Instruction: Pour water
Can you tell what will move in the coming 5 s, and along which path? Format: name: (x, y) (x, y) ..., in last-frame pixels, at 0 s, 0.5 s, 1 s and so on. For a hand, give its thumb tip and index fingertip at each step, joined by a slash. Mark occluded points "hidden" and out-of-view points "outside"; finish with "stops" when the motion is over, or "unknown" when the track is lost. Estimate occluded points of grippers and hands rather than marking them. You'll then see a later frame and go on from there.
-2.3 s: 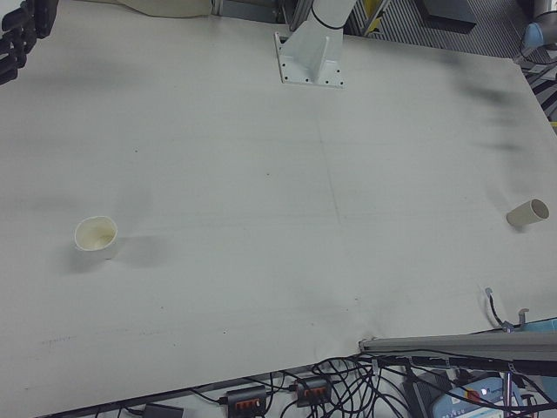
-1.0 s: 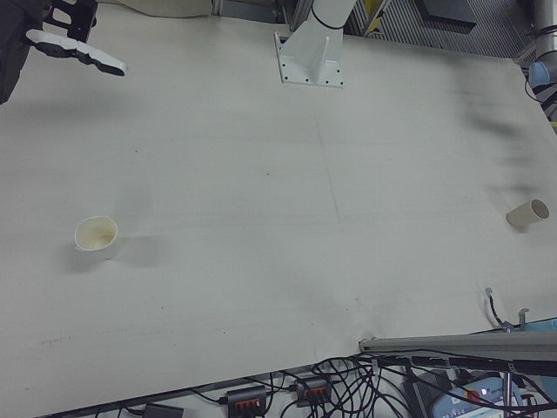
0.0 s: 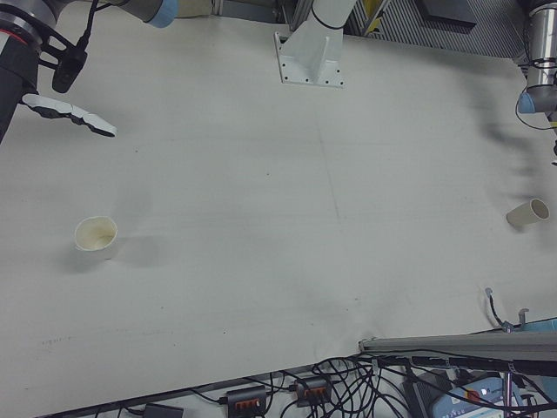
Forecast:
left robot hand: (116, 133)/(0, 218) (115, 138)/(0, 224) (119, 134)/(0, 221) (122, 131)/(0, 217) (122, 129)/(0, 216) (123, 128)/(0, 214) (124, 126)/(0, 213) (128, 125)/(0, 210) (132, 124)/(0, 207) stops
right robot hand: (552, 163)/(555, 211) (532, 182)/(555, 235) (533, 178)/(555, 232) (533, 177)/(555, 231) (531, 180)/(555, 234) (529, 183)/(555, 237) (527, 186)/(555, 240) (524, 187)/(555, 241) (522, 189)/(555, 243) (519, 190)/(553, 243) (513, 192)/(544, 242)

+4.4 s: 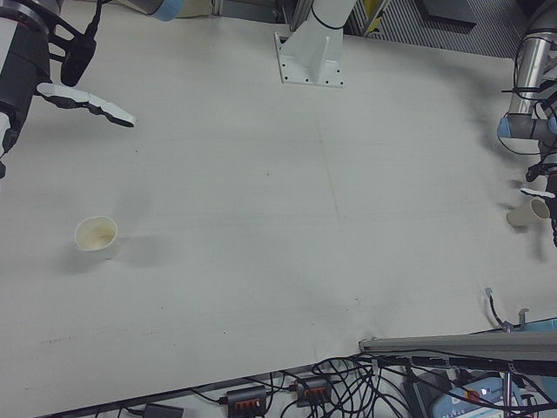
beige paper cup: (527, 213) (526, 213) (524, 213) (525, 215) (526, 215) (529, 215) (531, 216) (534, 215) (536, 214) (538, 213) (539, 209)
right robot hand: (520, 190)/(555, 244) (515, 192)/(546, 243) (509, 193)/(538, 241) (507, 204)/(527, 226) (509, 209)/(527, 225) (511, 210)/(529, 224) (514, 210)/(532, 223) (518, 210)/(534, 222) (522, 208)/(537, 222) (526, 206)/(540, 222) (534, 201)/(541, 219)

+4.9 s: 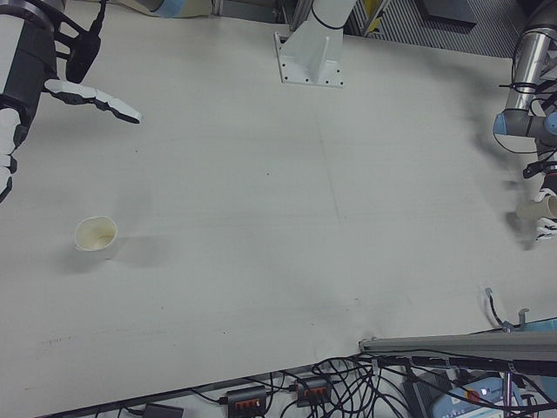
beige paper cup: (539, 209) (542, 210) (544, 211) (546, 209) (548, 210) (549, 211) (550, 212) (551, 212) stops
left robot hand: (141, 119)/(0, 205) (141, 119)/(0, 205) (142, 118)/(0, 206) (143, 118)/(0, 206) (143, 117)/(0, 205) (143, 117)/(0, 205) (143, 116)/(0, 204) (143, 115)/(0, 203) (135, 122)/(0, 210) (123, 132)/(0, 221) (112, 142)/(0, 232)
right robot hand: (534, 200)/(540, 219) (530, 205)/(541, 219) (528, 207)/(542, 219) (536, 203)/(543, 219) (537, 204)/(544, 220) (535, 206)/(546, 221) (533, 206)/(547, 221) (531, 204)/(548, 221) (536, 203)/(550, 221) (545, 202)/(553, 220) (554, 201)/(555, 220)

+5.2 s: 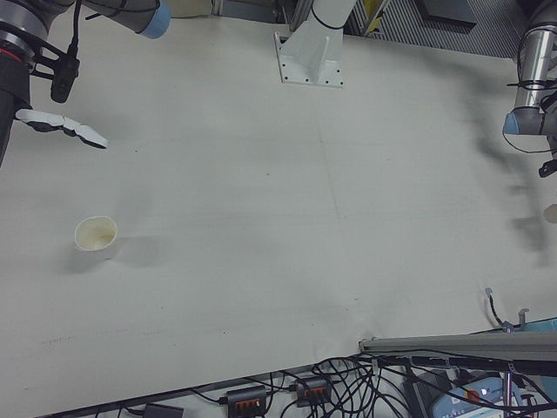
beige paper cup: (555, 212) (555, 207) (555, 200) (555, 195) (555, 190) (555, 186) stops
left robot hand: (108, 145)/(0, 235) (90, 159)/(0, 264) (62, 171)/(0, 277) (56, 182)/(6, 282) (81, 192)/(19, 288) (106, 202)/(32, 295) (121, 208)/(42, 295) (126, 210)/(50, 290) (141, 207)/(70, 284) (139, 208)/(80, 279) (137, 211)/(89, 273)
right robot hand: (555, 200)/(555, 219) (555, 194)/(555, 214) (555, 187)/(555, 207) (555, 181)/(555, 201) (555, 177)/(555, 196) (555, 173)/(555, 192) stops

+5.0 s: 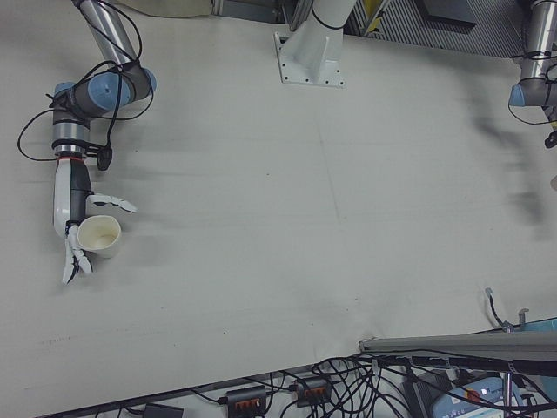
white paper cup: (99, 236) (102, 224) (107, 218) (113, 215) (125, 205) (162, 188) (232, 161) (297, 138) (319, 137) (341, 137) (360, 136)
beige paper cup: (555, 184) (555, 184) (555, 184) (555, 184) (530, 185) (489, 186) (437, 186) (391, 185) (382, 177) (374, 168) (367, 160)
left robot hand: (137, 211)/(90, 273) (133, 211)/(101, 247) (136, 212)/(109, 236) (142, 212)/(115, 235) (156, 203)/(128, 227) (191, 185)/(169, 212) (252, 157)/(247, 188) (310, 133)/(320, 168) (338, 129)/(354, 167) (367, 125)/(387, 166) (391, 121)/(416, 165)
right robot hand: (555, 170)/(555, 189) (555, 170)/(555, 189) (555, 170)/(555, 189) (555, 170)/(555, 189) (524, 173)/(525, 192) (477, 175)/(479, 194) (425, 174)/(425, 193) (379, 171)/(376, 190) (371, 163)/(369, 180) (363, 154)/(361, 171) (357, 147)/(356, 162)

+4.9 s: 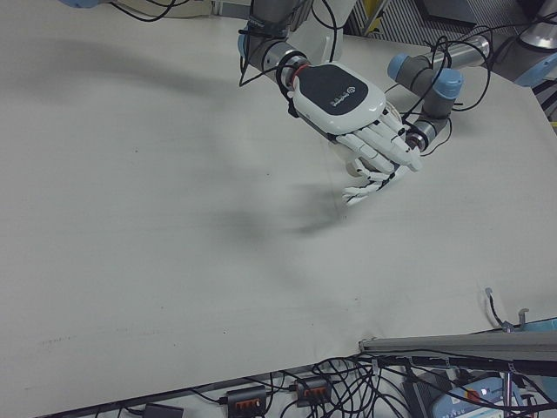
white paper cup: (360, 136) (357, 136) (329, 138) (286, 142) (245, 145) (220, 141) (197, 141) (183, 140) stops
beige paper cup: (366, 160) (371, 160) (390, 163) (418, 168) (450, 175) (506, 189) (527, 195) (542, 199) stops
left robot hand: (392, 121)/(416, 165) (388, 121)/(413, 165) (359, 126)/(373, 163) (313, 135)/(311, 161) (270, 142)/(251, 159) (249, 137)/(224, 154) (226, 137)/(200, 154) (211, 138)/(186, 154) stops
right robot hand: (357, 147)/(355, 162) (361, 146)/(358, 161) (379, 148)/(377, 165) (405, 153)/(405, 171) (435, 160)/(437, 180) (489, 177)/(497, 197) (510, 185)/(519, 204) (524, 191)/(535, 209) (526, 193)/(538, 211) stops

